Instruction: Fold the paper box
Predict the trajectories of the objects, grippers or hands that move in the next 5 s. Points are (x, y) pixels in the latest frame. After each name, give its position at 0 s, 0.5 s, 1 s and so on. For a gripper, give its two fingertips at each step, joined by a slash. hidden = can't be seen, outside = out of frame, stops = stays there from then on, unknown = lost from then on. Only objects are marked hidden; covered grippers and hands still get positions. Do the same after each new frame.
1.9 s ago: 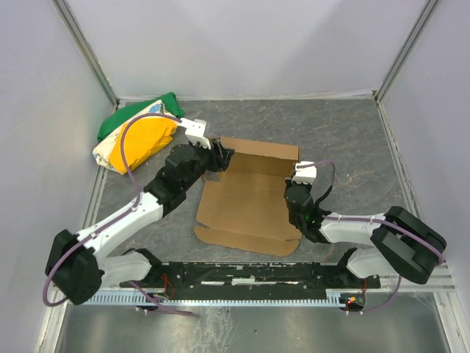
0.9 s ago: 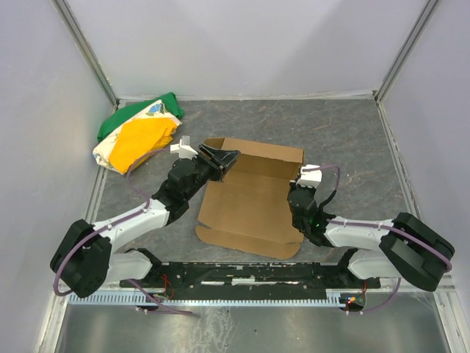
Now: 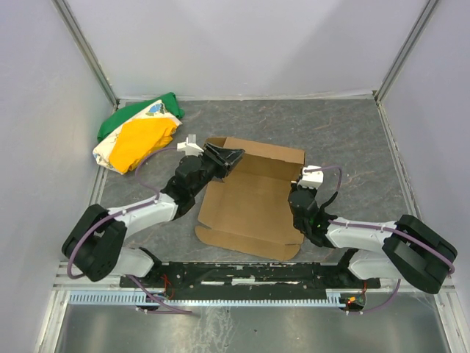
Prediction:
robot's left gripper: (240, 155)/(243, 150) (246, 156)/(248, 150) (242, 158)/(246, 151) (246, 146)/(247, 146) (244, 144)/(244, 144) (242, 144)/(242, 144) (241, 147)/(241, 146) (241, 149)/(241, 149) (242, 150)/(242, 150) stops
robot's right gripper: (298, 180)/(298, 180) (299, 180)/(299, 180) (298, 180)/(298, 180) (297, 180)/(299, 181) (293, 183)/(301, 184) (289, 184)/(299, 185) (283, 190)/(293, 190) (285, 177)/(285, 177) (284, 171)/(293, 173) (293, 173)/(293, 173) (295, 171)/(303, 175)

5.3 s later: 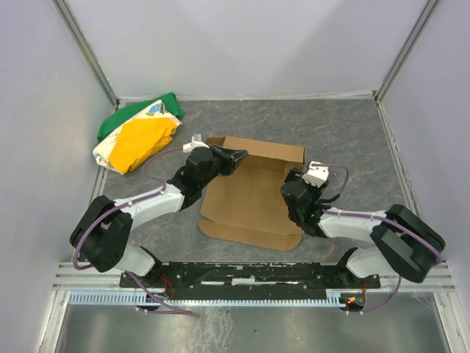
brown cardboard box: (253, 193) (255, 191) (255, 192) (256, 193) (256, 193) (257, 193) (257, 193) (264, 203) (258, 207) (246, 200) (244, 200)
robot's left gripper: (245, 151)/(245, 151) (246, 143)/(246, 143) (243, 146)/(243, 146) (243, 148)/(243, 148) (244, 149)/(244, 149) (244, 151)/(244, 151) (244, 153)/(244, 153) (251, 152)/(251, 152) (247, 149)/(247, 149) (238, 150)/(238, 150) (235, 150)/(237, 145)
robot's right gripper: (292, 173)/(312, 182) (300, 185)/(319, 188) (292, 190)/(310, 190) (282, 178)/(300, 176) (297, 166)/(297, 166) (300, 166)/(300, 166) (297, 162)/(311, 167) (306, 170)/(329, 175) (312, 184)/(337, 187) (301, 158)/(328, 158) (278, 136)/(302, 133)

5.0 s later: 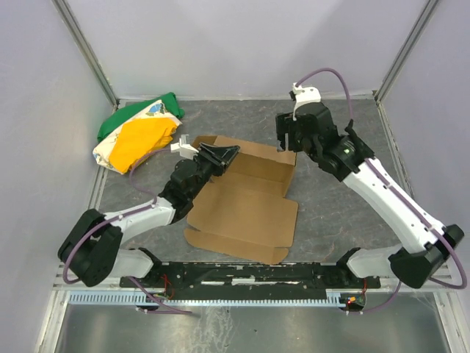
robot's left gripper: (235, 150)/(237, 145) (233, 160)/(239, 153) (216, 174)/(224, 168) (150, 155)/(175, 145) (163, 161)/(184, 154) (174, 158)/(190, 153) (179, 161)/(194, 157) (180, 153)/(195, 148) (183, 152)/(195, 145) (188, 129)/(198, 122) (191, 148)/(201, 138)
robot's right gripper: (279, 135)/(303, 132) (263, 143)/(283, 139) (256, 140)/(276, 136) (248, 141)/(265, 137) (248, 142)/(264, 138) (247, 149)/(262, 145) (246, 151)/(261, 147) (244, 148)/(258, 144) stops

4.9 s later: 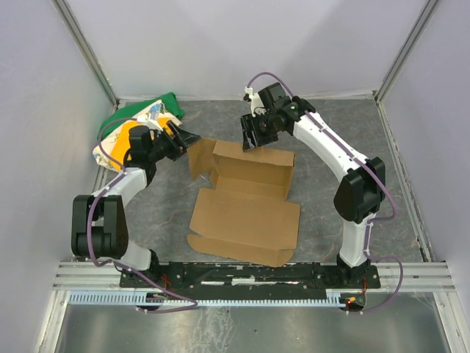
brown cardboard box: (245, 204) (245, 204) (246, 204) (246, 204) (247, 204) (244, 205) (239, 207) stops
robot's left gripper: (191, 147)/(200, 137) (195, 151)/(203, 142) (196, 155)/(202, 148) (196, 153)/(200, 149) (198, 154)/(200, 153) (200, 152)/(200, 152) (201, 152)/(201, 152) (201, 153)/(201, 153) (202, 152)/(202, 152) (202, 156)/(203, 156) (202, 159)/(202, 159)
robot's right gripper: (243, 149)/(257, 145) (243, 149)/(257, 145) (243, 149)/(257, 145) (244, 149)/(258, 145) (244, 149)/(260, 144) (246, 147)/(262, 141) (251, 149)/(256, 147) (237, 185)/(244, 180) (205, 215)/(209, 210) (192, 210)/(197, 204) (189, 208)/(195, 201)

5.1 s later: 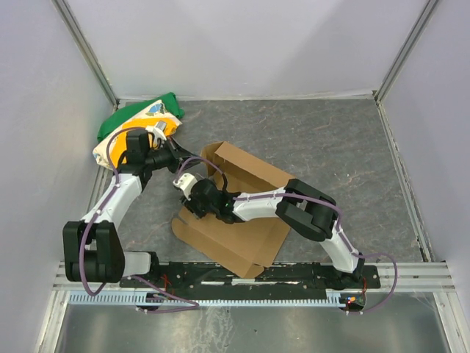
brown cardboard box: (236, 210) (239, 212) (240, 212) (240, 212) (239, 216) (238, 222) (238, 221) (238, 221) (236, 220) stops
robot's left gripper: (202, 160)/(202, 160) (203, 167)/(203, 167) (203, 167)/(203, 167) (203, 168)/(203, 167) (201, 173)/(205, 166) (180, 158)/(190, 152) (185, 179)/(196, 180) (201, 173)/(211, 181) (209, 176)/(219, 185) (216, 175)/(222, 180) (219, 172)/(229, 178)
robot's right gripper: (189, 208)/(195, 201) (199, 211)/(207, 200) (234, 163)/(249, 157) (252, 143)/(266, 140) (250, 157)/(263, 154) (251, 160)/(264, 157) (251, 157)/(264, 152) (244, 169)/(256, 164) (239, 176)/(250, 171) (236, 178)/(247, 173) (235, 177)/(248, 171)

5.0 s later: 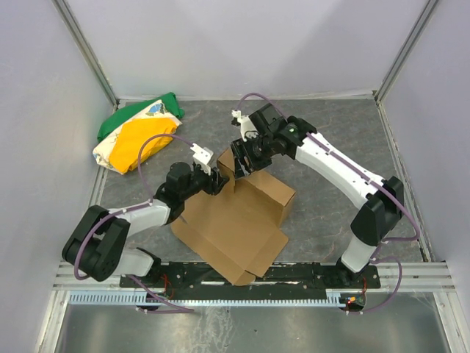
brown cardboard box: (235, 217) (236, 214) (241, 209) (272, 187) (266, 186) (263, 188) (261, 190) (258, 191) (247, 194) (242, 190) (241, 187)
robot's left gripper: (219, 172)/(229, 178) (223, 170)/(226, 172) (224, 165)/(227, 166) (230, 163)/(230, 163) (226, 164)/(226, 164) (221, 165)/(221, 165) (221, 169)/(221, 169) (220, 168)/(220, 168) (220, 157)/(220, 157) (210, 172)/(220, 173) (210, 176)/(224, 179)
robot's right gripper: (235, 177)/(248, 171) (236, 174)/(250, 170) (234, 174)/(248, 171) (233, 174)/(246, 172) (265, 175)/(283, 172) (289, 152)/(308, 153) (248, 100)/(264, 100) (255, 134)/(269, 135) (261, 147)/(274, 147) (255, 145)/(268, 146) (254, 142)/(266, 143)

